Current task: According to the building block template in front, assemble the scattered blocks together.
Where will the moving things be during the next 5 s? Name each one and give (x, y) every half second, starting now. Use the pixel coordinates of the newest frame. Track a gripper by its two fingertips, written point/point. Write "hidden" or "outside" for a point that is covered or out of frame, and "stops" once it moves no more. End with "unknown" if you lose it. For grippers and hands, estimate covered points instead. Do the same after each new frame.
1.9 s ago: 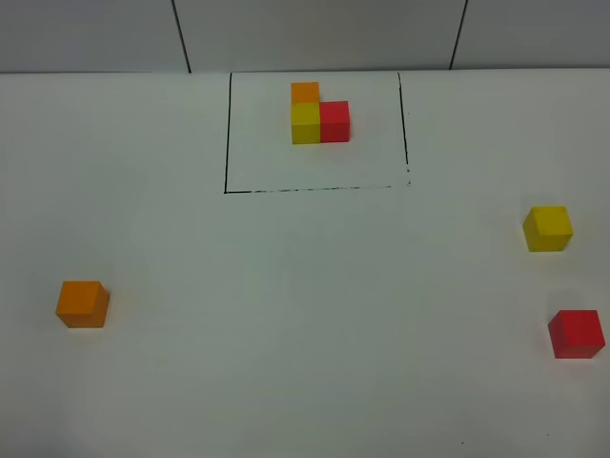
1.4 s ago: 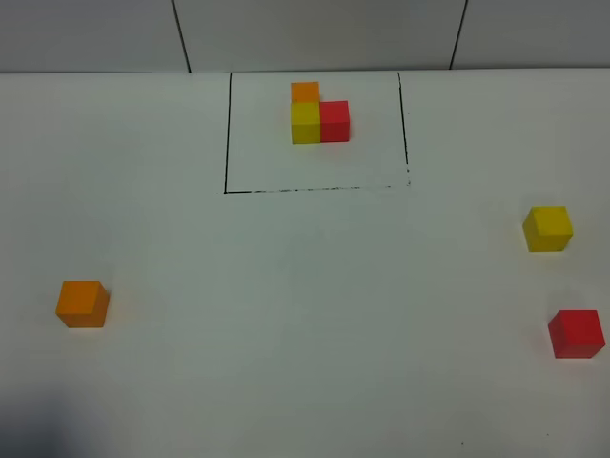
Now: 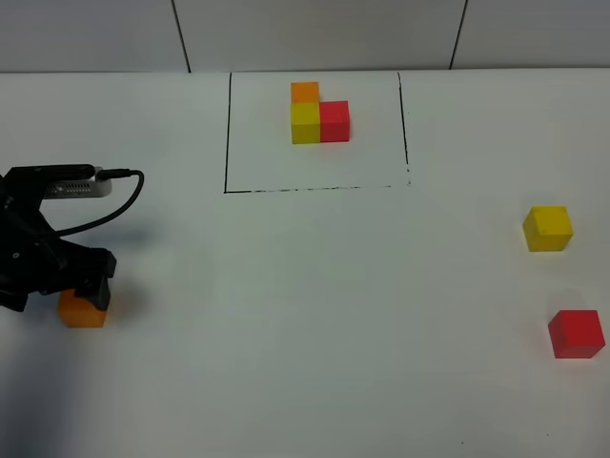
orange block: (83, 304) (83, 304) (83, 304) (83, 304) (84, 302) (117, 269) (240, 216) (287, 213) (312, 215) stops
left gripper: (18, 309)/(102, 308) (38, 303)/(119, 304) (47, 299)/(125, 300) (44, 300)/(117, 302) (54, 307)/(104, 309) (89, 263)/(132, 277) (230, 214)/(264, 238) (283, 209)/(296, 236) (311, 209)/(309, 238) (311, 211)/(309, 241) (310, 191)/(315, 221)

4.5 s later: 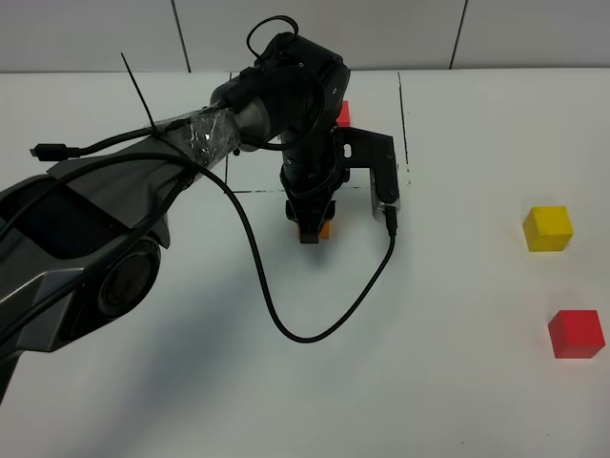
left gripper: (311, 211)/(309, 240) (310, 192)/(315, 222) (267, 155)/(292, 185) (45, 118)/(114, 153) outside outside outside outside outside outside outside

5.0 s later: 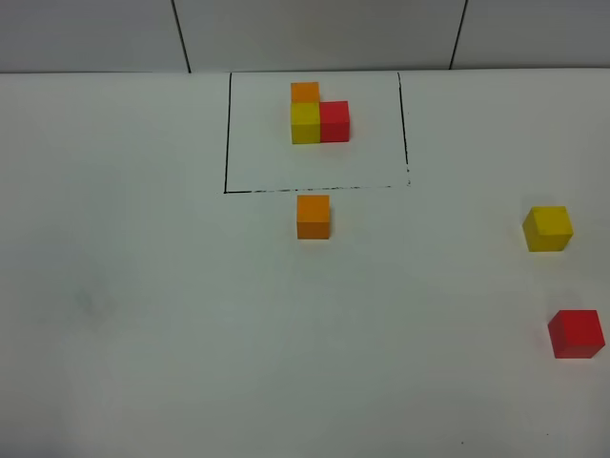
yellow block: (548, 229) (548, 229) (548, 229) (548, 229) (548, 229) (548, 229) (548, 229) (548, 229) (549, 229) (512, 244) (449, 261)
right gripper: outside outside outside outside outside (547, 239)/(605, 238) (514, 234)/(592, 230) (516, 243)/(592, 240) (524, 246)/(582, 245) (492, 258)/(535, 257) (427, 277)/(472, 274)

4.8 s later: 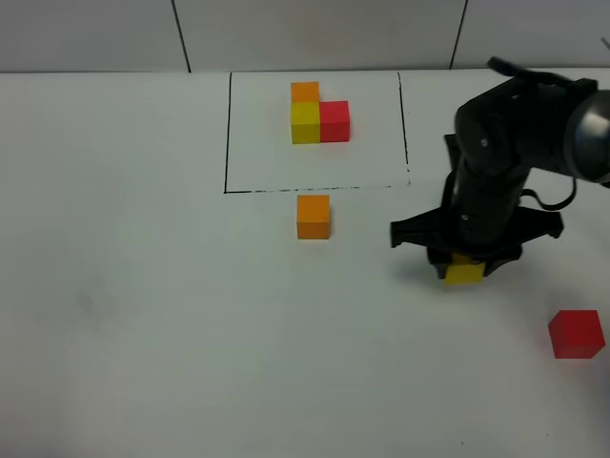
yellow block: (464, 261) (416, 260) (369, 259) (321, 258) (314, 253) (310, 250) (310, 249) (310, 248) stops
right gripper: (442, 277)/(487, 274) (395, 276)/(439, 274) (348, 275)/(390, 273) (301, 275)/(342, 273) (294, 269)/(335, 269) (290, 265)/(331, 266) (290, 266)/(330, 267) (290, 266)/(330, 267) stops

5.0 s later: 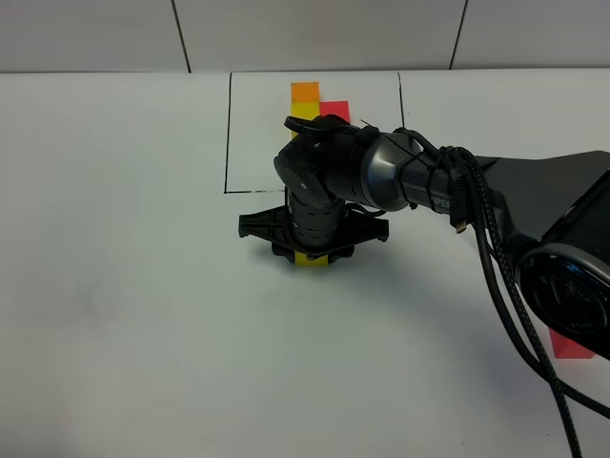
red block: (576, 334) (576, 334) (576, 334) (576, 334) (576, 334) (576, 334) (576, 334) (576, 334) (576, 334) (575, 335) (532, 276)
right gripper: (292, 261)/(332, 262) (292, 262)/(332, 262) (276, 262)/(334, 260) (299, 234)/(387, 223) (361, 259)/(455, 248) (431, 300)/(523, 291) (500, 340)/(592, 335) (519, 354)/(608, 350) (523, 358)/(608, 354) (546, 357)/(601, 354) (517, 314)/(553, 283)

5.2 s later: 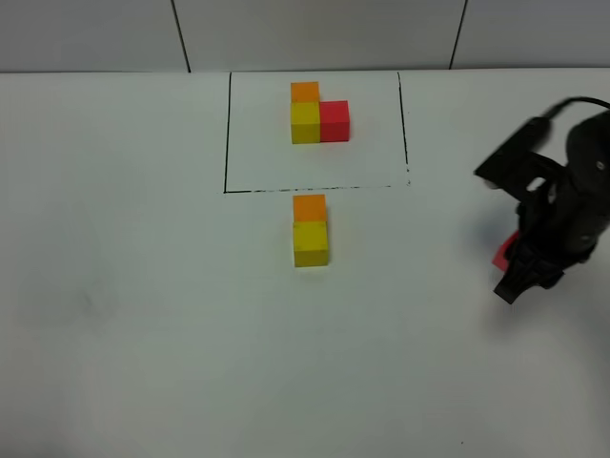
red block: (517, 255) (404, 238) (362, 239) (358, 239) (355, 238) (352, 238) (352, 239) (352, 240) (350, 243) (348, 245) (345, 244)
right gripper: (505, 299)/(537, 258) (428, 267)/(424, 235) (393, 268)/(383, 236) (385, 268)/(378, 235) (378, 267)/(372, 235) (372, 267)/(368, 235) (372, 268)/(368, 236) (373, 268)/(368, 236) (371, 270)/(366, 238) (369, 273)/(364, 240) (366, 274)/(362, 239)

